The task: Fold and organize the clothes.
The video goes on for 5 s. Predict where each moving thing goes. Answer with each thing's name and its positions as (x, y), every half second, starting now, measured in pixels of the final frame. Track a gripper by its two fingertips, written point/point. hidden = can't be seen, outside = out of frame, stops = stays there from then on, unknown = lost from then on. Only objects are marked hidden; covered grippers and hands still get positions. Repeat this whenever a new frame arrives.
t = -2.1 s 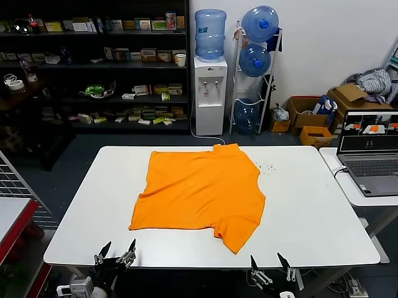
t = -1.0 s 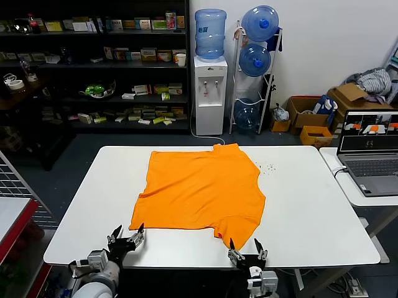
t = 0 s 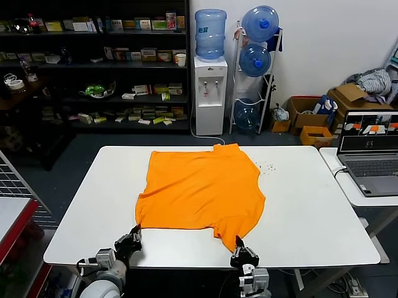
orange T-shirt: (203, 193) (205, 202) (207, 211) (208, 207) (208, 201) (208, 195) stops
robot's left gripper: (137, 223)/(140, 223) (137, 232)/(138, 232) (135, 247)/(137, 247) (138, 219)/(140, 219) (141, 201)/(142, 201) (135, 198)/(144, 198) (128, 213)/(150, 212) (130, 216)/(152, 215) (132, 214)/(149, 214) (141, 216)/(144, 216) (136, 213)/(138, 213)
robot's right gripper: (237, 238)/(235, 238) (254, 253)/(252, 253) (262, 257)/(260, 257) (262, 221)/(260, 221) (253, 199)/(251, 198) (256, 193)/(246, 192) (276, 210)/(253, 211) (275, 222)/(252, 222) (271, 227)/(255, 227) (266, 228)/(264, 228) (275, 225)/(273, 225)

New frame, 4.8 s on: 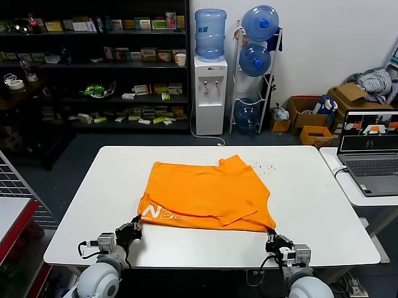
orange T-shirt: (208, 196) (206, 197) (208, 218) stops
robot's left gripper: (139, 214)/(140, 214) (133, 214)/(135, 214) (136, 241)/(138, 241) (126, 233)/(142, 233) (128, 197)/(149, 196) (137, 181)/(156, 179) (142, 180)/(160, 178) (145, 180)/(159, 179) (151, 180)/(153, 180) (149, 177)/(150, 177) (145, 180)/(146, 180)
robot's right gripper: (271, 227)/(269, 227) (280, 227)/(278, 227) (284, 250)/(282, 250) (298, 228)/(280, 227) (286, 187)/(263, 185) (263, 175)/(243, 173) (258, 178)/(240, 176) (247, 178)/(236, 177) (242, 179)/(241, 179) (246, 173)/(244, 173) (259, 182)/(258, 181)

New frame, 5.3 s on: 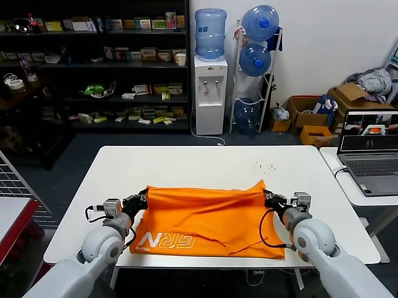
orange T-shirt: (207, 222) (208, 228) (209, 231) (209, 231) (209, 231) (209, 231) (209, 231) (207, 231) (203, 230) (173, 227) (144, 224)
robot's left gripper: (146, 187)/(148, 187) (149, 202)/(150, 202) (148, 207)/(150, 207) (146, 211)/(148, 211) (140, 216)/(154, 216) (136, 219)/(158, 219) (138, 221)/(153, 221) (147, 221)/(149, 221) (142, 217)/(144, 217) (102, 208)/(103, 208) (65, 198)/(67, 198)
robot's right gripper: (266, 192)/(264, 192) (268, 207)/(266, 207) (268, 212)/(266, 212) (268, 214)/(265, 214) (279, 211)/(263, 210) (291, 214)/(268, 213) (293, 214)/(269, 213) (293, 215)/(269, 214) (292, 214)/(268, 213) (286, 210)/(263, 209) (284, 210)/(261, 209)

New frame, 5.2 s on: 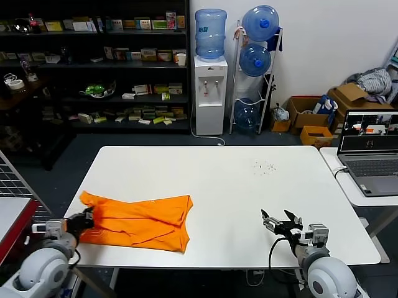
orange T-shirt: (132, 223) (141, 223) (149, 224) (158, 224) (158, 224) (158, 224) (158, 224) (158, 224) (158, 224) (159, 224) (140, 221)
robot's left gripper: (85, 204)/(87, 204) (145, 208)/(147, 207) (172, 208)/(173, 208) (176, 206)/(185, 205) (135, 206)/(157, 204) (114, 210)/(134, 212) (115, 215)/(134, 218) (120, 218)/(135, 220) (130, 221)/(133, 221) (134, 216)/(135, 216) (121, 205)/(122, 206)
robot's right gripper: (286, 212)/(263, 211) (291, 219)/(267, 217) (291, 221)/(267, 219) (291, 222)/(268, 220) (289, 220)/(265, 218) (289, 221)/(266, 219) (289, 222)/(266, 220) (290, 222)/(267, 220) (290, 223)/(266, 221) (289, 223)/(266, 221) (286, 220)/(263, 218)

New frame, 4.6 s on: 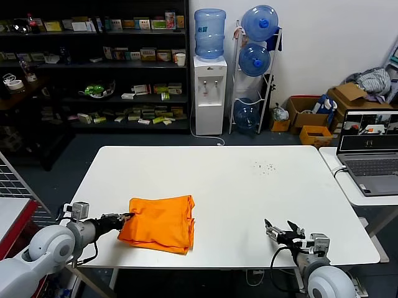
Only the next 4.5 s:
orange T-shirt: (159, 223) (135, 220) (98, 207) (99, 205) (153, 209) (204, 213) (216, 214) stops
robot's left gripper: (134, 214)/(135, 215) (115, 202)/(116, 203) (80, 183)/(81, 183) (76, 183)/(78, 183) (172, 204)/(173, 204) (233, 202)/(234, 202) (247, 202)/(252, 202) (206, 192)/(222, 188) (127, 197)/(147, 196) (106, 205)/(129, 207)
robot's right gripper: (289, 223)/(266, 221) (286, 219)/(263, 218) (288, 214)/(265, 213) (289, 214)/(266, 213) (300, 222)/(275, 218) (306, 227)/(281, 222) (306, 223)/(281, 220) (307, 209)/(282, 209) (327, 202)/(301, 203) (338, 208)/(311, 209)

